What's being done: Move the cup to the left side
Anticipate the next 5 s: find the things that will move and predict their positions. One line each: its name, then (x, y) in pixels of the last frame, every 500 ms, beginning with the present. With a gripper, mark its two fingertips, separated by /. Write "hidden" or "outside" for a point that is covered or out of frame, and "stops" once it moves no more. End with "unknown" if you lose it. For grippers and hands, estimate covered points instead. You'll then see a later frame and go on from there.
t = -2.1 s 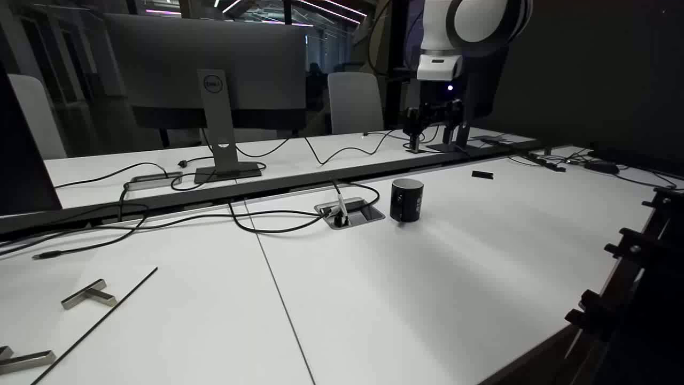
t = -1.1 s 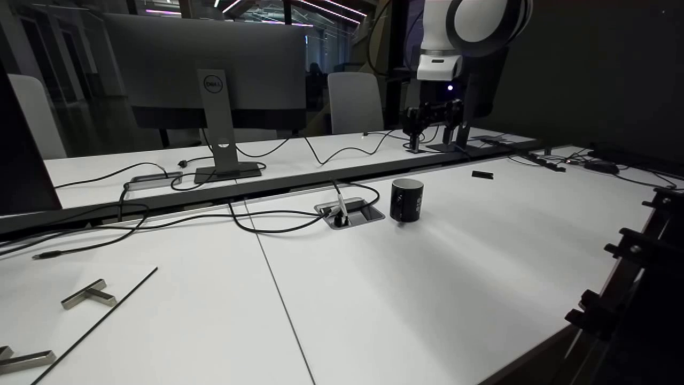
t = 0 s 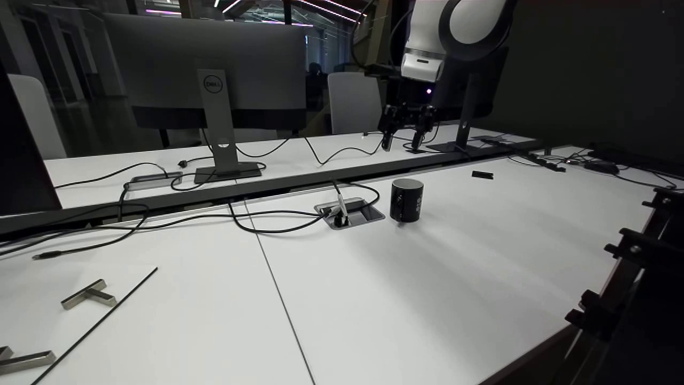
gripper: (387, 151)/(414, 149) (387, 153)/(415, 150) (384, 159)/(411, 154) (386, 167)/(411, 163) (385, 177)/(410, 172) (381, 185)/(407, 180) (381, 189)/(408, 185) (379, 190)/(406, 186) (380, 193)/(406, 189) (388, 195)/(401, 193) (395, 193)/(398, 192)

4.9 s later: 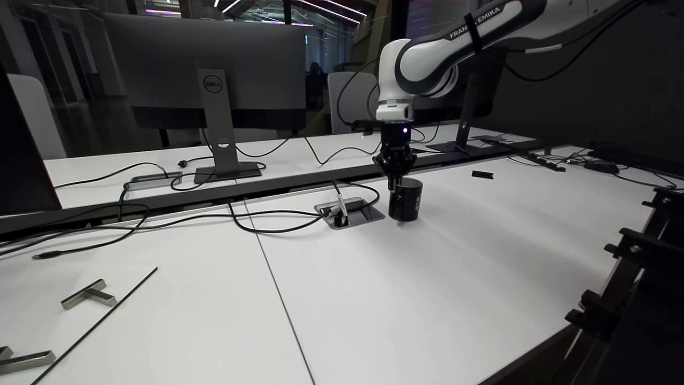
black mug: (405, 200) (404, 196) (406, 173) (398, 162) (385, 168) (374, 182) (363, 195) (365, 220) (386, 251) (386, 255) (376, 257)
gripper: (395, 193)/(398, 192) (394, 190)/(397, 189) (398, 165)/(400, 164) (390, 156)/(392, 155) (382, 163)/(384, 161) (384, 165)/(386, 163) (371, 178)/(373, 176) (359, 222)/(359, 219) (392, 258)/(392, 254) (384, 259)/(384, 255) (374, 261)/(374, 255)

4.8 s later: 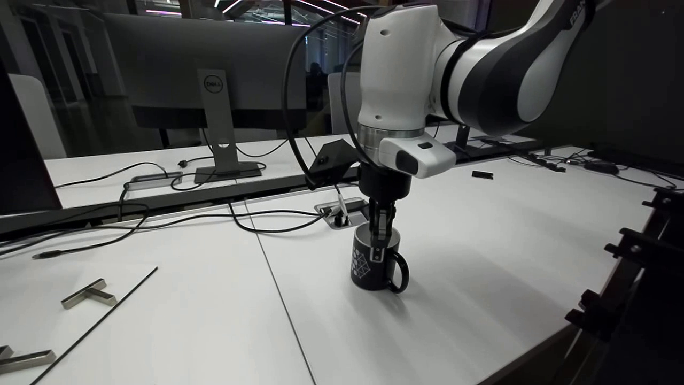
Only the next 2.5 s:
gripper: (376, 259)/(376, 256) (377, 265)/(377, 249) (363, 243)/(364, 215) (348, 199)/(350, 173) (335, 156)/(345, 138) (329, 154)/(348, 141)

